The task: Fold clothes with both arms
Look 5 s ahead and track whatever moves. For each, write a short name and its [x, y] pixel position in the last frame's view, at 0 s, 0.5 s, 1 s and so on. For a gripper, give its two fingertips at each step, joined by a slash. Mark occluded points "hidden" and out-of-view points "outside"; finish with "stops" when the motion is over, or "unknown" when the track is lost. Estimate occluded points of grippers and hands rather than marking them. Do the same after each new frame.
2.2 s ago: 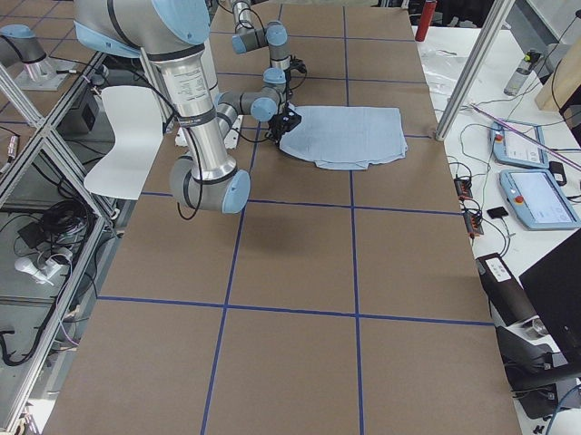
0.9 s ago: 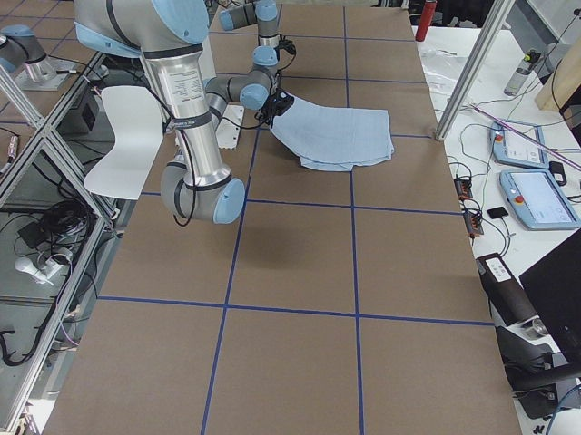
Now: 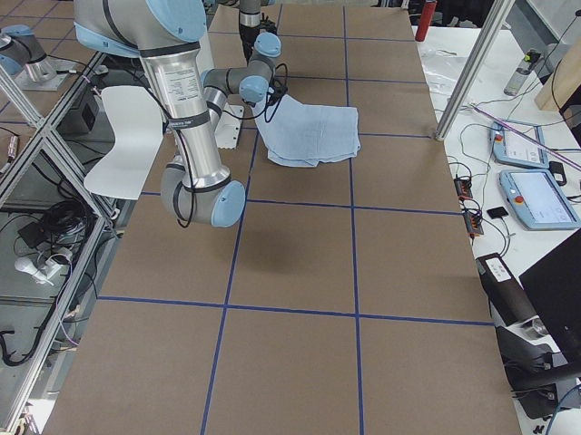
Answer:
light blue shirt: [308, 130] [313, 130] [319, 130] [323, 131] stops
robot's left gripper: [253, 72]/[253, 72] [278, 70]/[278, 70] [304, 76]/[304, 76] [332, 85]/[332, 85] [346, 93]/[346, 93] [348, 93]/[348, 93] [348, 87]/[356, 91] [353, 71]/[362, 77] [356, 24]/[358, 33] outside outside
robot's right gripper: [256, 106]/[256, 106] [285, 108]/[285, 109] [314, 113]/[314, 113] [337, 118]/[337, 118] [348, 130]/[348, 130] [354, 130]/[349, 135] [361, 121]/[351, 134] [355, 113]/[349, 129] [373, 141]/[373, 160] [366, 217]/[374, 241] [335, 269]/[340, 298]

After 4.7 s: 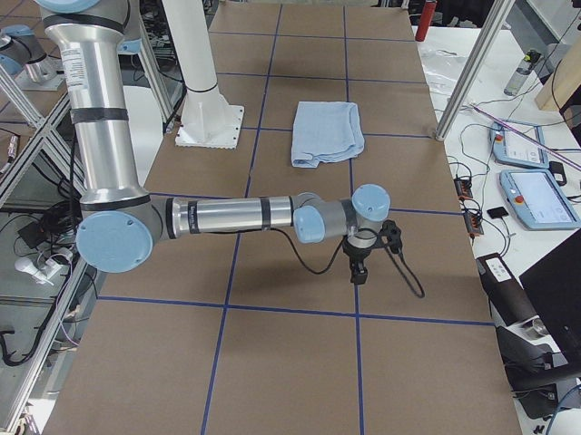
robot's left gripper: outside outside outside outside/[328, 2] outside/[318, 0] outside/[314, 1] stops
robot's right gripper: [349, 250]/[356, 277] [330, 274]/[334, 304] [327, 276]/[330, 307] [328, 275]/[329, 305] [328, 273]/[327, 303] [325, 274]/[324, 305] [325, 269]/[324, 300] [319, 281]/[320, 313] [317, 284]/[317, 317] stops

